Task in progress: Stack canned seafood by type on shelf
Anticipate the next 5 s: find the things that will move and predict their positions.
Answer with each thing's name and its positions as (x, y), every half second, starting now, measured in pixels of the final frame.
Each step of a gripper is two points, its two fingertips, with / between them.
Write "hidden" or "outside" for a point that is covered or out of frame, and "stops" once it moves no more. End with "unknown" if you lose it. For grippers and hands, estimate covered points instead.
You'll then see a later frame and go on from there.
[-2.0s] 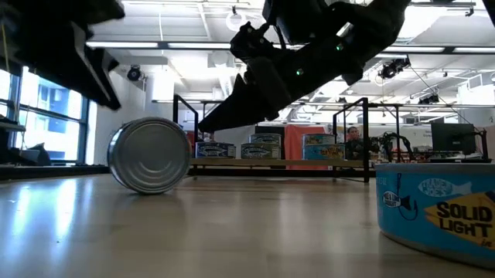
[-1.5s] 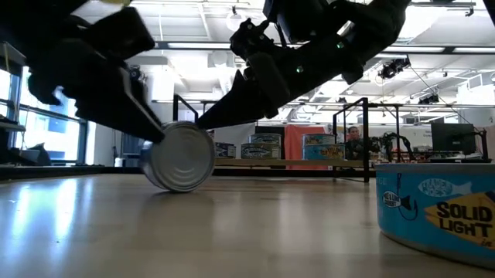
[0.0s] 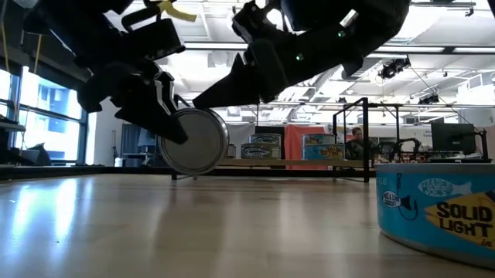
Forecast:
dark blue seafood can: (193, 141) (213, 137) (233, 134) (242, 95) (244, 34) (245, 31) (240, 48) (237, 66) (230, 95) (220, 130) (219, 135)
robot's left gripper: (190, 134)/(186, 138) (187, 135)/(184, 139) (176, 143)/(172, 149) (202, 87)/(201, 86) (214, 24)/(202, 21) (221, 21)/(209, 17) (242, 39)/(237, 38) (235, 52)/(235, 59) (232, 97)/(232, 104) (224, 128)/(223, 134) (228, 130)/(227, 143)
robot's right gripper: (197, 106)/(200, 107) (197, 111)/(199, 112) (211, 125)/(214, 125) (265, 52)/(261, 58) outside/(255, 1) (261, 12)/(255, 18) (255, 26)/(251, 32) (265, 63)/(265, 73) (287, 67)/(286, 80) (287, 70)/(286, 83) (287, 71)/(286, 84)

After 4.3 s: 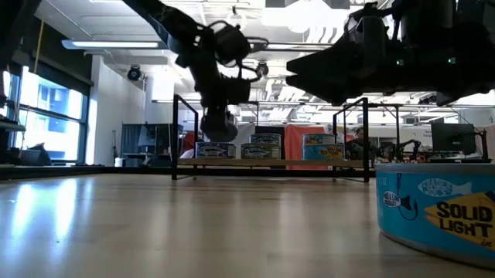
dark blue seafood can: (220, 127) (219, 134) (219, 135) (219, 136) stops
green seafood can: hidden hidden hidden hidden hidden hidden hidden hidden hidden (93, 177) (115, 176)
robot's left gripper: (226, 122)/(225, 129) (226, 129)/(225, 140) (228, 129)/(226, 143) (225, 115)/(223, 129) (227, 120)/(225, 133) (224, 100)/(226, 112) (239, 104)/(241, 108) (189, 87)/(186, 92) outside (66, 155)/(53, 152) (116, 133)/(91, 144)
robot's right gripper: (287, 68)/(286, 81) (287, 70)/(286, 83) (287, 72)/(286, 85) (287, 74)/(286, 86) (287, 75)/(286, 87) (288, 75)/(287, 88) (364, 54)/(347, 78) (393, 87)/(372, 104) (302, 129)/(298, 133) (289, 127)/(287, 131) (278, 112)/(277, 117)

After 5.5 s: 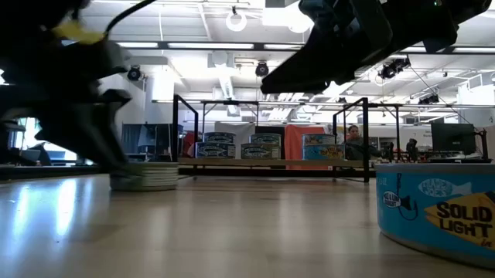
green seafood can: (144, 176) (148, 176) (168, 177) (198, 171) (230, 158) (235, 159) (242, 168) (252, 172) (256, 173) (256, 172) (250, 158)
robot's left gripper: (124, 163)/(113, 169) (186, 118)/(185, 119) (131, 165)/(116, 175) (187, 165)/(186, 165) (236, 129)/(236, 129) (239, 125)/(239, 125) (195, 134)/(195, 134) (223, 139)/(222, 141) (259, 160)/(261, 170) (264, 170)/(264, 171) (254, 135)/(254, 135)
robot's right gripper: (264, 85)/(263, 91) (258, 78)/(257, 84) (259, 78)/(256, 82) (258, 85)/(254, 85) (258, 148)/(254, 129) (242, 149)/(238, 133) (262, 106)/(262, 105) (258, 94)/(259, 94) (288, 107)/(288, 107) (290, 107)/(289, 107) (296, 162)/(284, 142)

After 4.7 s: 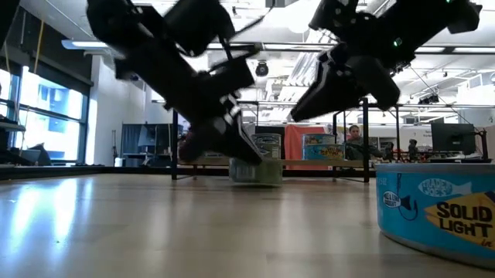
green seafood can: (256, 171) (247, 148) (210, 100) (194, 79) (196, 78) (203, 89) (223, 104) (242, 118) (258, 130) (259, 132) (260, 134)
robot's left gripper: (260, 160)/(260, 160) (247, 129)/(247, 129) (190, 64)/(190, 64) (175, 47)/(175, 47) (177, 42)/(177, 42) (186, 73)/(186, 73) (173, 124)/(173, 124) stops
robot's right gripper: (293, 118)/(292, 115) (291, 159)/(282, 136) (266, 135)/(261, 121) (235, 90)/(232, 76) (215, 96)/(212, 78) (226, 101)/(225, 93) (272, 108)/(274, 100) (269, 136)/(270, 127) (267, 136)/(267, 118) (268, 138)/(268, 123) (267, 143)/(267, 129)

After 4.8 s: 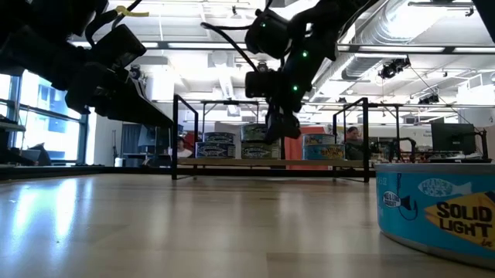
turquoise yellowfin tuna can: (463, 213) (463, 213) (463, 213) (463, 213) (463, 213) (432, 208) (353, 193) (290, 180) (289, 180) (289, 176) (295, 161)
robot's left gripper: (172, 125)/(172, 125) (172, 125)/(172, 125) (172, 124)/(172, 124) (172, 124)/(172, 124) (173, 122)/(173, 122) (177, 114)/(177, 114) (196, 76)/(196, 76) (237, 116)/(236, 117) (264, 166)/(255, 174) (272, 168)/(272, 168) (288, 136)/(288, 136)
robot's right gripper: (266, 143)/(267, 128) (269, 136)/(270, 122) (319, 82)/(313, 78) outside outside (469, 130)/(469, 130) (328, 173)/(328, 173) (297, 122)/(297, 122) (347, 116)/(347, 116) (334, 118)/(327, 119) (324, 161)/(309, 132)

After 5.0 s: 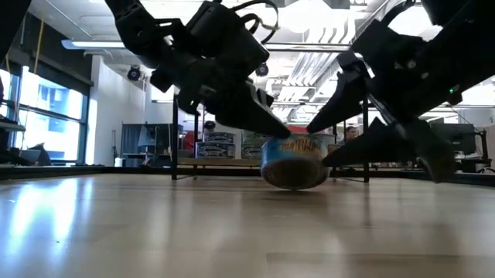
turquoise yellowfin tuna can: (295, 161) (302, 154) (320, 124) (324, 128) (327, 131) (326, 137) stops
robot's left gripper: (288, 136)/(288, 136) (295, 125)/(295, 125) (248, 149)/(248, 149) (235, 153)/(235, 153) (226, 162)/(226, 162) (226, 163)/(226, 163) (224, 146)/(224, 146) (207, 110)/(207, 110) (211, 101)/(211, 101) stops
robot's right gripper: (324, 161)/(309, 132) (303, 152)/(299, 136) (322, 120)/(319, 110) (318, 96)/(318, 88) (323, 135)/(322, 127) (324, 139)/(322, 123) (317, 99)/(316, 93) outside outside outside (433, 182)/(433, 182)

